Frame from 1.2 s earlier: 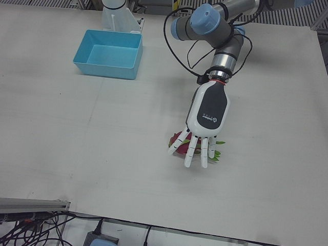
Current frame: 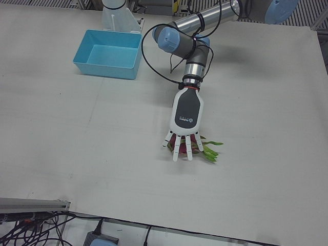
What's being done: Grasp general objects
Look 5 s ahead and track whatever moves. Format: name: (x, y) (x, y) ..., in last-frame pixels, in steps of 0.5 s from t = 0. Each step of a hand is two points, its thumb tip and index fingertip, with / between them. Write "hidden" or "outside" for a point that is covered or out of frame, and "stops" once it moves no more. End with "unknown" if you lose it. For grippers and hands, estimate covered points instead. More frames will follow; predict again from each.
red dragon fruit: (191, 145) (190, 143) (189, 141) (189, 141) (189, 141) (189, 140) (180, 130) (170, 121) (161, 112) (123, 85) (84, 59)
five-fingered robot hand: (179, 129)/(164, 146) (179, 130)/(165, 151) (178, 131)/(166, 154) (177, 131)/(166, 154) (178, 132)/(166, 152) (177, 133)/(166, 149) (166, 126)/(156, 141) (155, 119)/(146, 134) (145, 113)/(136, 126) (108, 84)/(97, 95) (71, 55)/(58, 63)

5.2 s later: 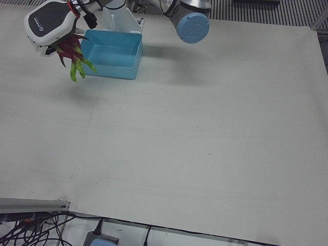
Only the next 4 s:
red dragon fruit: (71, 50) (70, 43) (71, 38) (85, 46) (99, 53) (110, 50) (110, 48) (111, 46) (112, 45)
five-fingered robot hand: (58, 45)/(44, 52) (59, 38)/(44, 45) (61, 34)/(44, 39) (66, 45)/(45, 44) (71, 56)/(46, 48) (76, 63)/(53, 54) (113, 82)/(92, 84) (149, 100)/(131, 114) (186, 118)/(170, 145)

